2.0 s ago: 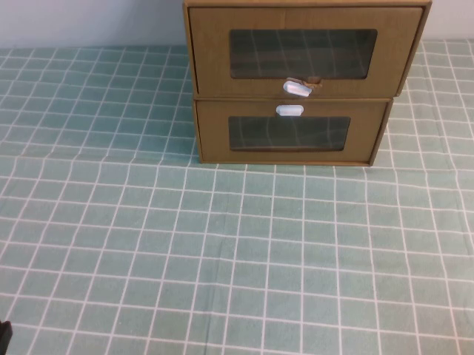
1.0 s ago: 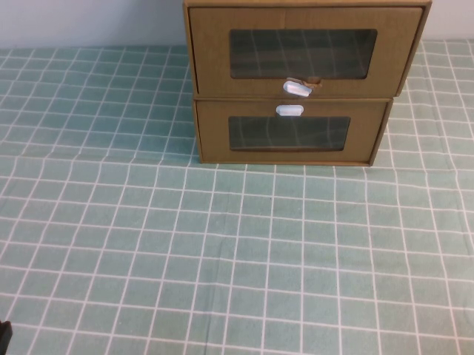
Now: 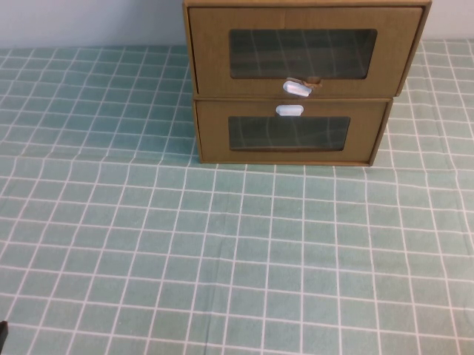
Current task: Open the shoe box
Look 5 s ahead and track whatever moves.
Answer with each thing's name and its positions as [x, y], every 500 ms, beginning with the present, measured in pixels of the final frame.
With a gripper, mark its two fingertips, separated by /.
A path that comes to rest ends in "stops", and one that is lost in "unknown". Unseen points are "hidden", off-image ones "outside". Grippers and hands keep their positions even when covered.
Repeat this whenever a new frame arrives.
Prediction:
left gripper: [0, 323]/[4, 322] outside outside outside outside outside outside outside [295, 1]/[281, 4] [296, 1]/[285, 2] [305, 1]/[295, 3]
right gripper: outside outside outside outside outside outside [420, 111]/[423, 127] [409, 134]/[429, 166] [398, 158]/[435, 204] [393, 44]/[417, 109] [329, 129]/[373, 84]

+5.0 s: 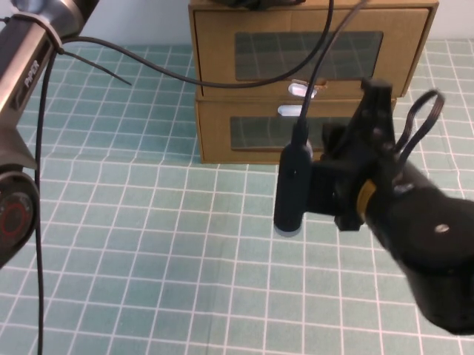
brown cardboard shoe box: [310, 51] [312, 56] [313, 55] [315, 52] [313, 51] [306, 53] [307, 54] [307, 55] [310, 60] [313, 65] [311, 87]
left gripper: [305, 1]/[295, 3] [314, 4]/[310, 15] [316, 12]/[310, 22] [318, 14]/[311, 23] [315, 11]/[309, 21] [307, 4]/[302, 16] [308, 9]/[303, 20] [309, 13]/[304, 24] stops
right gripper: [329, 129]/[373, 84] [318, 115]/[344, 95] [302, 88]/[330, 69] [315, 80]/[342, 59] [313, 93]/[344, 66] [304, 134]/[334, 105] [300, 112]/[328, 87] [296, 89]/[321, 70] [298, 91]/[324, 70] [301, 100]/[329, 75] [293, 148]/[325, 121]

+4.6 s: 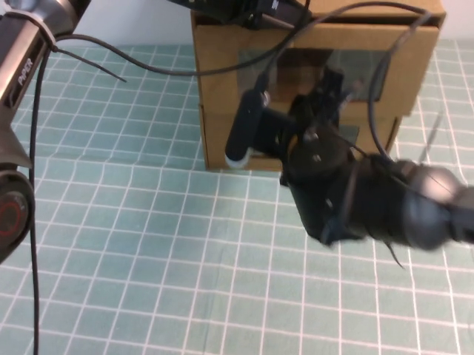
brown cardboard shoe box: [314, 67] [310, 92] [307, 113] stops
right gripper: [301, 102]/[330, 75] [291, 160]/[323, 133] [291, 201]/[326, 174] [334, 179]/[369, 151] [377, 156]/[412, 127] outside outside outside outside outside outside

